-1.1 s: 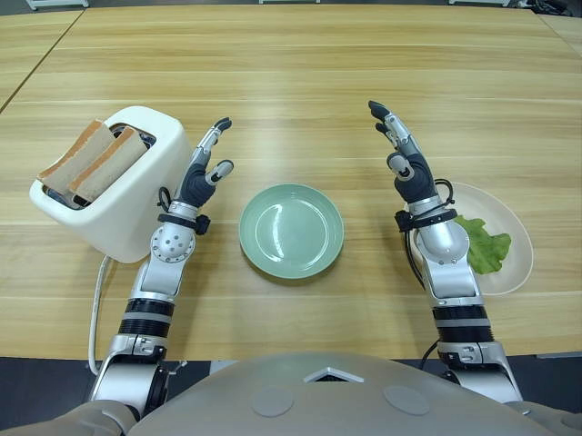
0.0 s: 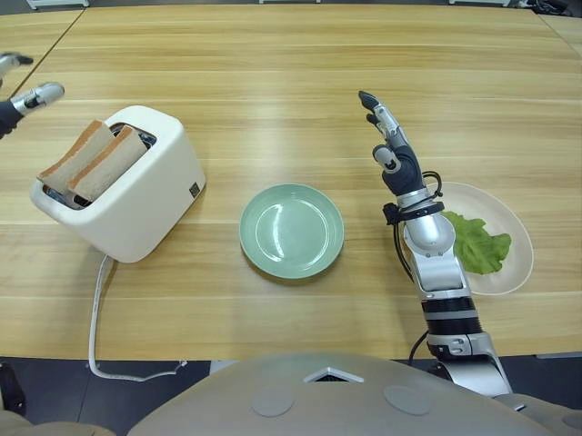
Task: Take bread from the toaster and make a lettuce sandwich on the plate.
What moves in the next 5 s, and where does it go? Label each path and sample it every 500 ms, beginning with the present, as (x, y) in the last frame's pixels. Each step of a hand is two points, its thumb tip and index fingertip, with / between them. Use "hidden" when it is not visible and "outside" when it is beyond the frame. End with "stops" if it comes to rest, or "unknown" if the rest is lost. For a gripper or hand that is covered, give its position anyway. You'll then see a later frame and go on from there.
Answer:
bread slice: (82, 163) (84, 165) (82, 163) (83, 163) (88, 134) (98, 85) (107, 36) (156, 70) (232, 159) (292, 230) (291, 231)
lettuce leaf: (473, 242) (473, 242) (473, 242) (473, 242) (473, 242) (473, 242) (473, 242) (475, 239) (478, 234) (463, 227) (375, 217)
hand on the left: (62, 90)/(32, 61) (71, 145)/(68, 120) (80, 137)/(73, 112) (99, 142)/(87, 118) outside outside outside outside outside (298, 160)/(307, 159) (235, 159)/(260, 141)
hand on the right: (377, 151)/(360, 93) (380, 154)/(363, 94) (380, 153)/(364, 95) (380, 154)/(364, 95) (384, 150)/(368, 90) (389, 145)/(376, 82) (395, 139)/(384, 73) (412, 157)/(403, 102) (437, 190)/(429, 155) (440, 215)/(429, 196) (351, 209)/(328, 189)

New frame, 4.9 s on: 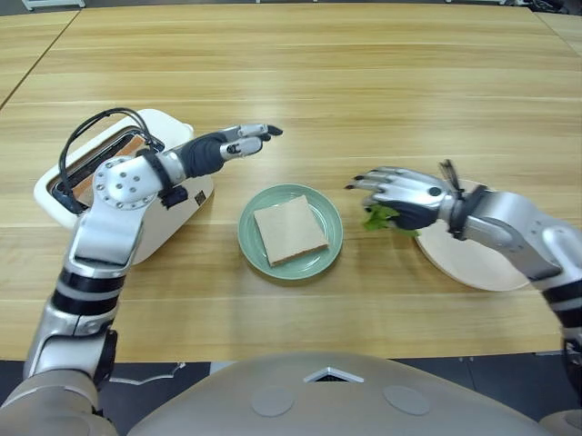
bread slice: (290, 231) (293, 231) (291, 233) (288, 235) (286, 236) (286, 236) (286, 236) (286, 236) (282, 232) (280, 231) (275, 229)
bread slice: (113, 173) (117, 171) (115, 167) (113, 163) (117, 135) (187, 104) (270, 186) (281, 217) (280, 219) (277, 221) (269, 217)
lettuce leaf: (393, 217) (303, 214) (300, 218) (297, 222) (295, 224) (295, 225) (295, 226) (294, 225) (291, 223) (290, 222) (285, 220)
green plate: (291, 231) (293, 232) (291, 233) (288, 235) (286, 236) (286, 236) (286, 236) (285, 236) (281, 233) (279, 233) (275, 233)
hand on the left: (260, 144)/(282, 133) (133, 223)/(173, 174) (130, 200)/(156, 151) (126, 178)/(138, 128) (125, 130)/(123, 85) (182, 86)/(179, 57) (272, 167)/(277, 147) (286, 196)/(288, 183) (287, 199)/(291, 187) (283, 191)/(287, 175) (243, 176)/(256, 155)
hand on the right: (368, 208)/(346, 187) (281, 211)/(258, 196) (305, 194)/(286, 164) (329, 178)/(313, 133) (350, 165)/(336, 108) (351, 169)/(337, 113) (345, 176)/(328, 120) (341, 202)/(315, 145) (330, 293)/(280, 237) (317, 294)/(277, 249) (304, 268)/(277, 233)

